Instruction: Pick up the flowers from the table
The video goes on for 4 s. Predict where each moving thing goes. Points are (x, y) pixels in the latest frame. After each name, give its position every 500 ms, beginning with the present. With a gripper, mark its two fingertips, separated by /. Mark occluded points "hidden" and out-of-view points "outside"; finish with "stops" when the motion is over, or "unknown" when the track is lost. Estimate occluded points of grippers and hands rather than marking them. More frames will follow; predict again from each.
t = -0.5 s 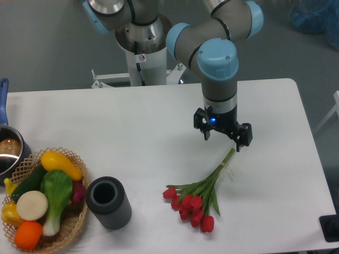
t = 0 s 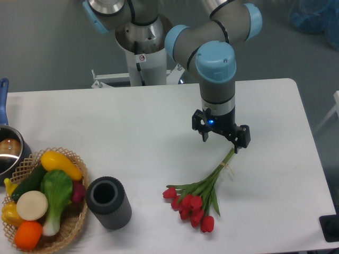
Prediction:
bunch of red tulips: (200, 192) (200, 192) (200, 192) (200, 192) (201, 193) (202, 195) (204, 193) (211, 185) (214, 179)
gripper: (236, 150)/(207, 139) (229, 156)/(201, 146) (230, 173)/(203, 163) (230, 187)/(205, 176) (226, 193)/(202, 182) (213, 192)/(211, 190) (211, 188)/(211, 188) (217, 178)/(217, 178) (222, 172)/(222, 172)

